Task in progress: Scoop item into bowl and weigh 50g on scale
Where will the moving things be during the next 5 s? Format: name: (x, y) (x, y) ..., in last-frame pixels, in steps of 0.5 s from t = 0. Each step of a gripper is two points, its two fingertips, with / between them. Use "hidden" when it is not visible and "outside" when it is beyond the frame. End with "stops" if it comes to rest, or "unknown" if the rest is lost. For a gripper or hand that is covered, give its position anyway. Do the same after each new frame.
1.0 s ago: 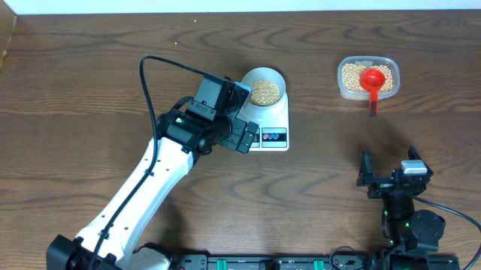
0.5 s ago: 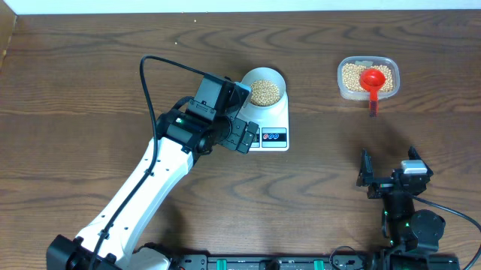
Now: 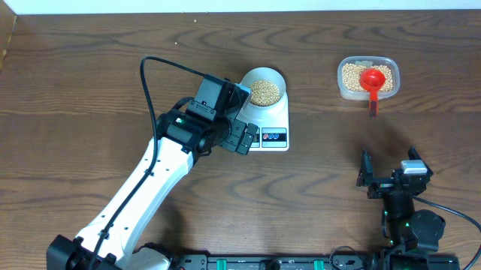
robot's left gripper: (220, 117)/(252, 134) (215, 112)/(248, 129) (171, 90)/(212, 102) (135, 104)/(181, 112) (125, 136)/(169, 138) (133, 145)/(174, 147) (137, 149)/(177, 151) stops

